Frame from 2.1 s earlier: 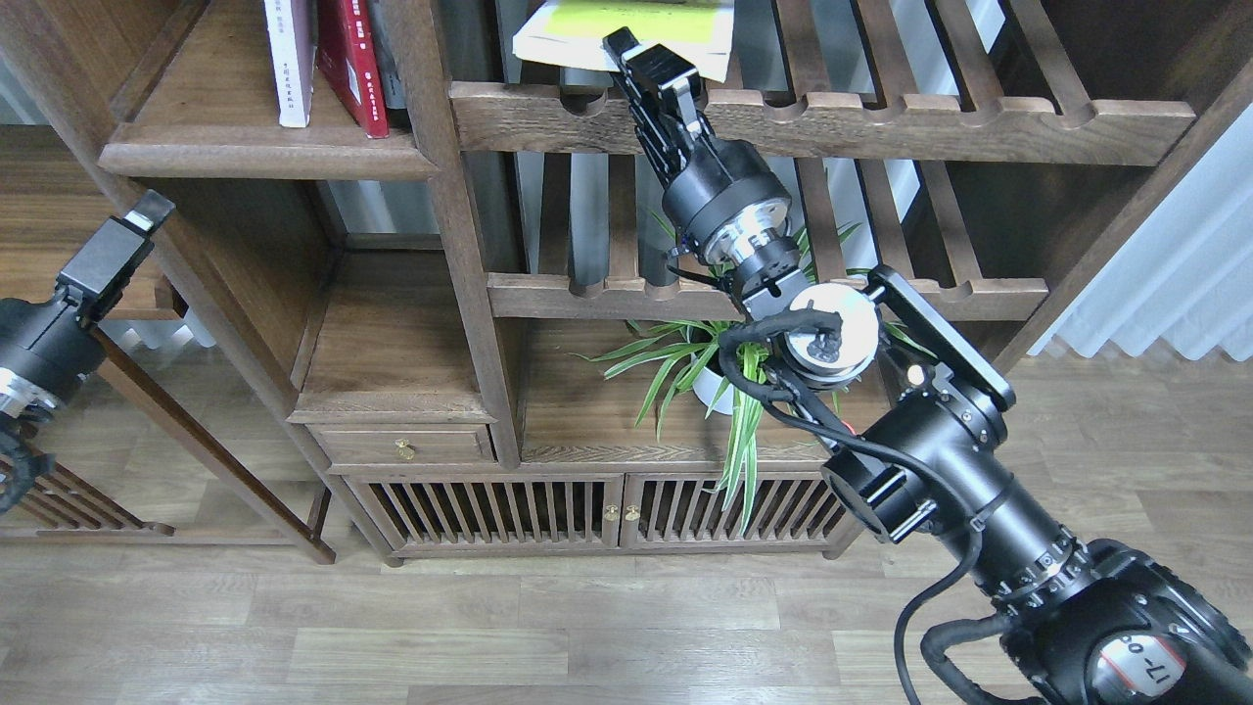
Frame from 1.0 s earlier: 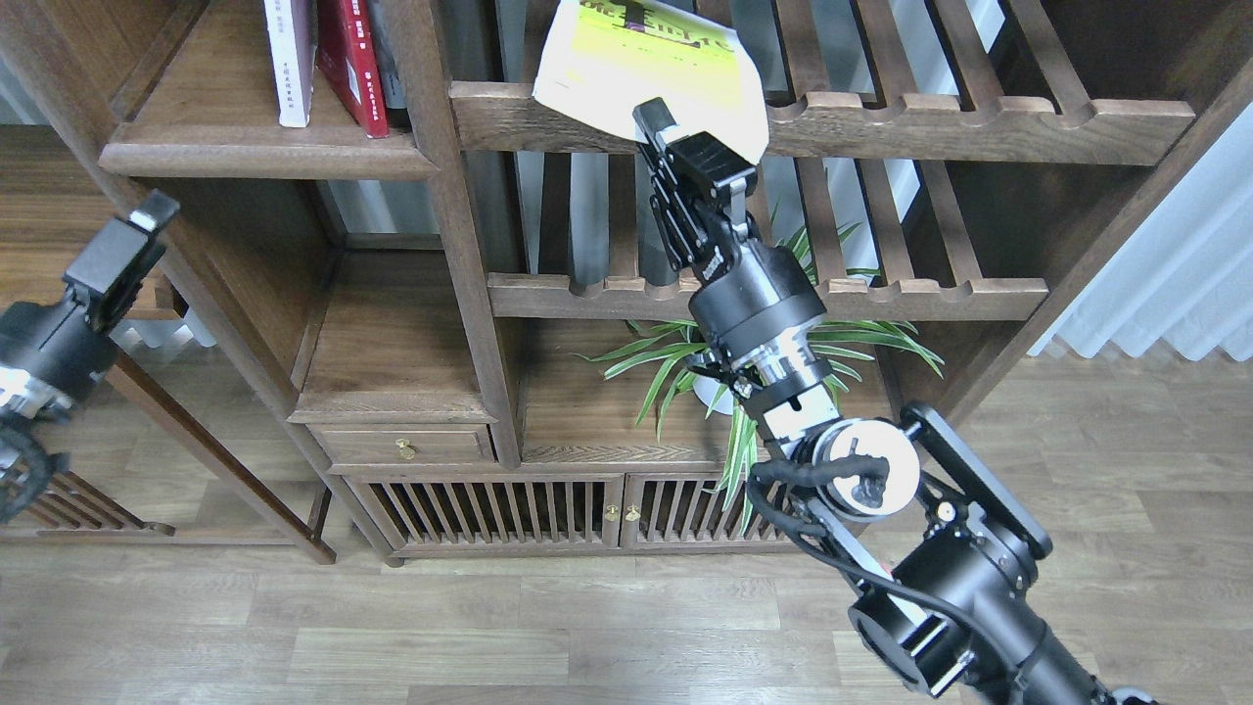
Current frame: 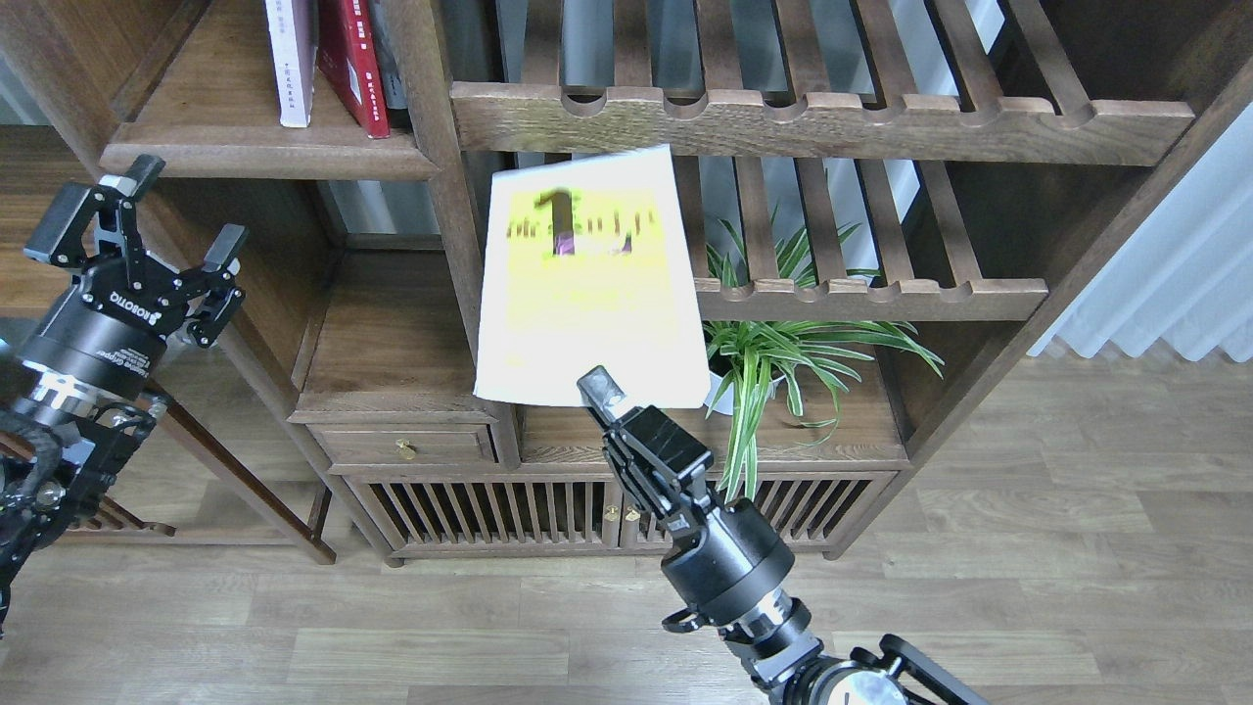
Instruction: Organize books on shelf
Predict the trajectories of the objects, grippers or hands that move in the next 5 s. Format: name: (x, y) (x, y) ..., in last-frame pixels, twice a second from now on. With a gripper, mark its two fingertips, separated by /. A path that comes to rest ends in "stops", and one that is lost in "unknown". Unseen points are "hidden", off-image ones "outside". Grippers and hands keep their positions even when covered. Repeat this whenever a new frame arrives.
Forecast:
yellow-green book with white border: (589, 280) (572, 334) (557, 346) (562, 335) (571, 316) (585, 311) (622, 324) (659, 336) (647, 363) (611, 400) (609, 437)
robot's left gripper: (186, 181)/(261, 201) (331, 215)/(385, 234) (409, 230)/(452, 241) (396, 200)/(436, 204) (381, 168)/(422, 173) (430, 163)/(471, 169) (460, 278)/(514, 325) (487, 281)/(540, 321) (537, 339)/(586, 380) (550, 371)/(597, 414) (567, 409)/(608, 457)
robot's right gripper: (588, 365)/(579, 371) (581, 369)/(572, 376) (555, 402)/(547, 408) (568, 380)/(559, 387) (577, 360)/(569, 367) (587, 366)/(578, 372) (648, 376)/(638, 382) (660, 387)/(652, 393) (647, 410)/(638, 416) (610, 450)/(602, 457) (597, 480)/(589, 487)

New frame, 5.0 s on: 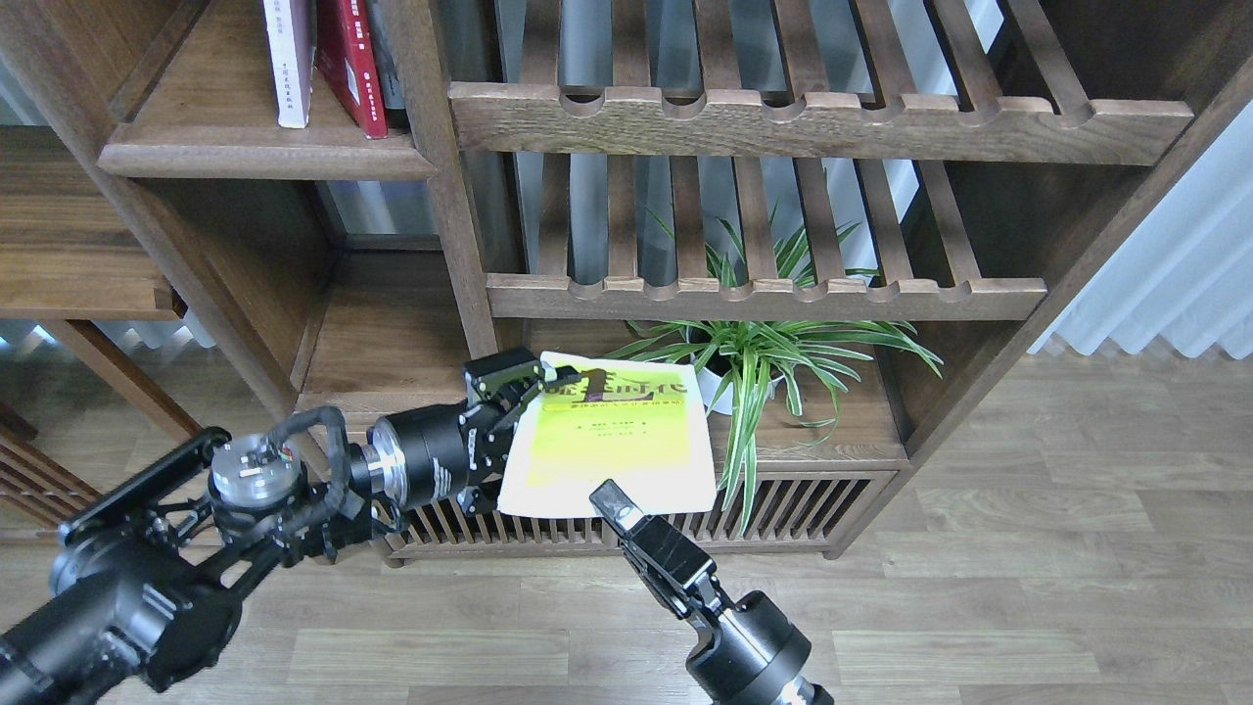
yellow-green book with white border: (609, 437) (593, 437) (576, 438) (560, 439) (446, 422) (287, 370) (240, 308) (135, 247) (78, 178) (82, 50) (130, 17)
robot's left gripper: (567, 409)/(609, 457) (594, 403)/(602, 411) (590, 401)/(593, 403) (542, 398)/(545, 400) (449, 389)/(450, 393) (257, 324)/(258, 327) (219, 268)/(220, 271) (135, 257)/(138, 260) outside outside outside
robot's right gripper: (598, 480)/(589, 487) (589, 493)/(580, 501) (603, 479)/(585, 495) (713, 440)/(636, 496) (757, 411)/(678, 460) (756, 399)/(679, 447) (746, 395)/(668, 441) stops

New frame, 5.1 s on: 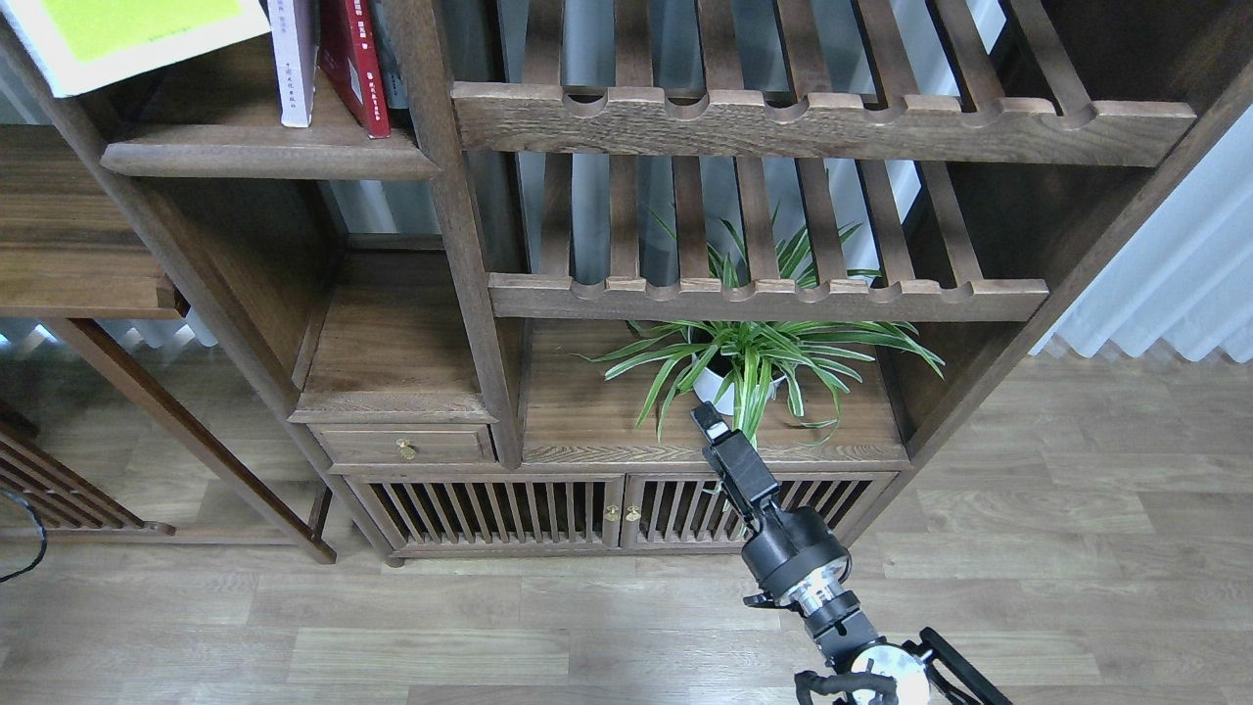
yellow-green book with white border: (141, 10) (108, 2) (108, 0) (226, 7) (265, 13) (309, 31) (281, 43) (264, 49) (247, 44) (227, 45) (223, 55)
white book: (292, 47) (292, 47) (292, 47) (304, 47) (313, 47) (341, 47) (328, 47) (335, 48) (333, 43) (314, 42) (307, 51)
robot's left gripper: outside outside outside outside outside outside outside (244, 26)/(347, 66) (255, 48)/(355, 90) (298, 140)/(385, 215) (317, 308)/(385, 379)
robot's right gripper: (745, 400)/(669, 446) (747, 397)/(671, 442) (747, 394)/(671, 439) (748, 394)/(671, 439) (754, 395)/(677, 438) (753, 395)/(676, 439) (756, 380)/(675, 422) (756, 379)/(675, 422) (758, 377)/(677, 418) (758, 374)/(676, 415) (753, 368)/(671, 410)

